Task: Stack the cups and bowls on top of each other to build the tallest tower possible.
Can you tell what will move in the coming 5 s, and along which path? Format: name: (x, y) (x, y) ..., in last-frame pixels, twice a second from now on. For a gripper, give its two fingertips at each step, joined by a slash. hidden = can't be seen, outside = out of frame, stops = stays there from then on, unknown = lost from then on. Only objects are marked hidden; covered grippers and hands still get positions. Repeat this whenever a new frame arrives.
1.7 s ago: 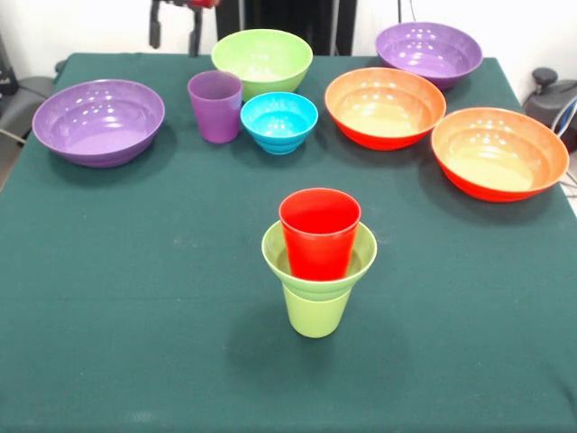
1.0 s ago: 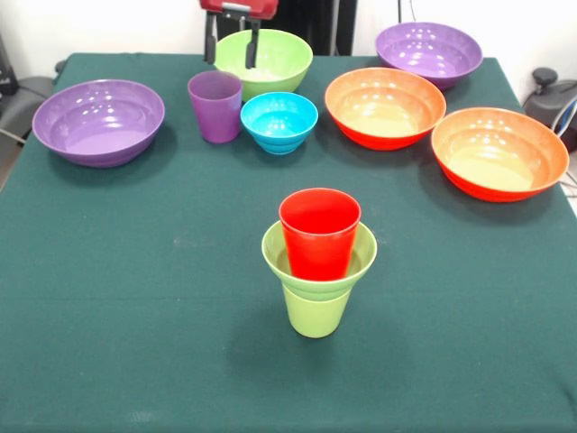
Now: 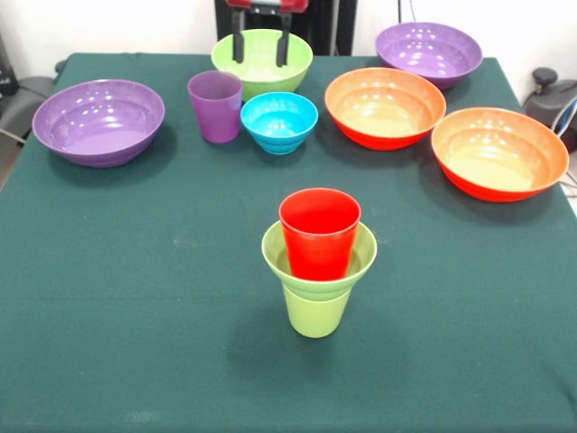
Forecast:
gripper: (278, 64)/(247, 61) (309, 93)/(277, 93) (312, 123)/(280, 125) (305, 126)/(274, 128) (315, 126)/(284, 129) (311, 122)/(278, 125) (286, 114)/(253, 117) (273, 126)/(241, 130) (289, 138)/(257, 143) (298, 140)/(267, 146) (291, 141)/(260, 147)

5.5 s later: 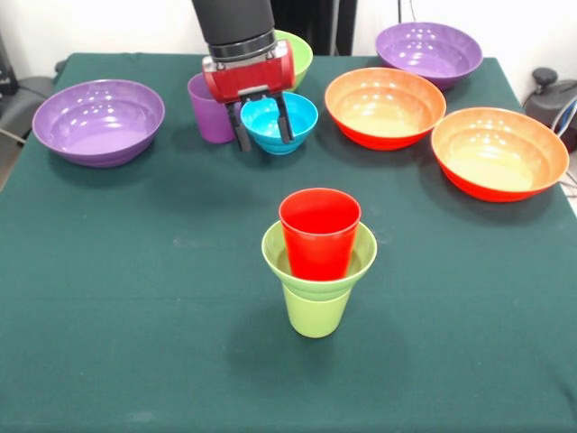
gripper: (286, 141)/(254, 147) (277, 141)/(246, 147) (271, 139)/(240, 145) (283, 140)/(253, 147) (295, 137)/(265, 145) (297, 134)/(267, 142) (295, 131)/(265, 140) (295, 132)/(265, 140) (282, 132)/(253, 141) (258, 129)/(229, 137) (250, 127)/(223, 136)

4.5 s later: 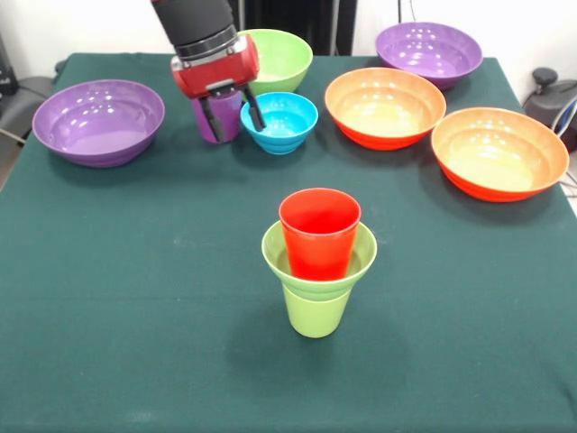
gripper: (258, 129)/(229, 137) (250, 127)/(223, 136) (263, 129)/(235, 138) (288, 130)/(260, 140) (296, 130)/(268, 141) (303, 132)/(276, 143) (308, 133)/(281, 145) (306, 129)/(280, 142) (305, 124)/(279, 138) (316, 125)/(290, 140) (320, 142)/(293, 157)

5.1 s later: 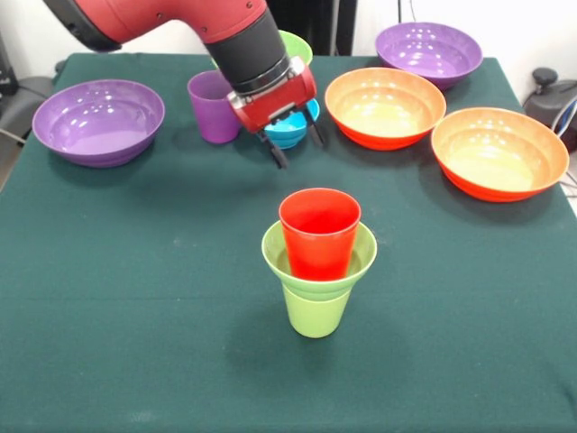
gripper: (318, 147)/(292, 162) (311, 158)/(283, 175) (307, 157)/(280, 174) (305, 152)/(278, 169) (304, 142)/(278, 160) (301, 140)/(276, 158) (297, 136)/(273, 155) (290, 135)/(266, 155) (286, 135)/(262, 155) (273, 134)/(248, 154) (265, 130)/(240, 150)

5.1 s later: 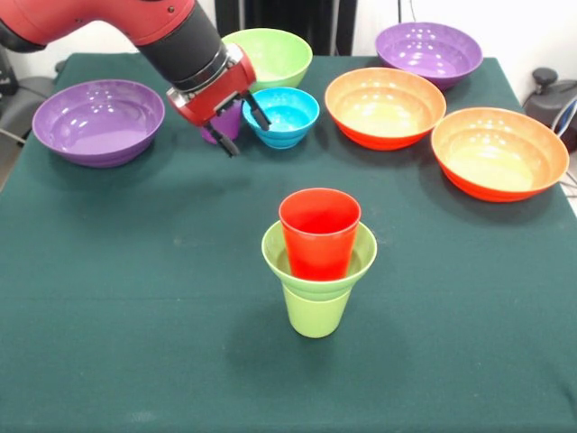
small blue bowl: (281, 117) (281, 117) (281, 117) (281, 117) (281, 117) (281, 117) (281, 117) (281, 117) (284, 116) (292, 112) (297, 112)
gripper: (266, 128)/(242, 148) (282, 107)/(260, 128) (291, 103)/(270, 123) (288, 109)/(267, 129) (285, 113)/(263, 132) (272, 114)/(250, 133) (263, 119)/(240, 137) (262, 125)/(240, 142) (272, 124)/(250, 141) (288, 123)/(274, 135) (282, 131)/(282, 131)

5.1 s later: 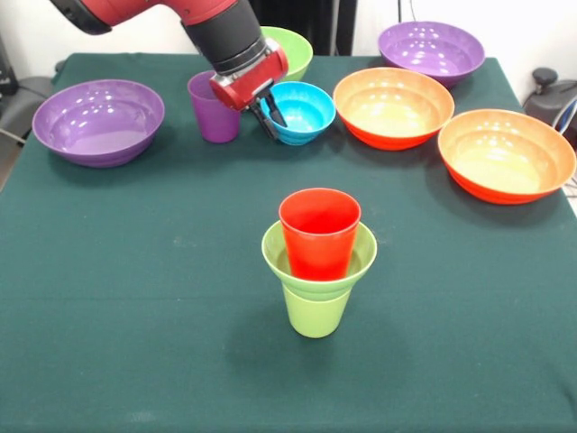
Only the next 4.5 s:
small blue bowl: (298, 113) (298, 116) (296, 125) (309, 154) (288, 164) (246, 150) (232, 99) (268, 43) (372, 14) (431, 41)
gripper: (282, 131)/(282, 131) (280, 130)/(280, 130) (279, 139)/(279, 139) (289, 172)/(289, 172) (270, 205)/(270, 205) (223, 177)/(223, 177) (198, 133)/(198, 133) (239, 63)/(239, 63) (354, 22)/(354, 22) (417, 68)/(417, 68)

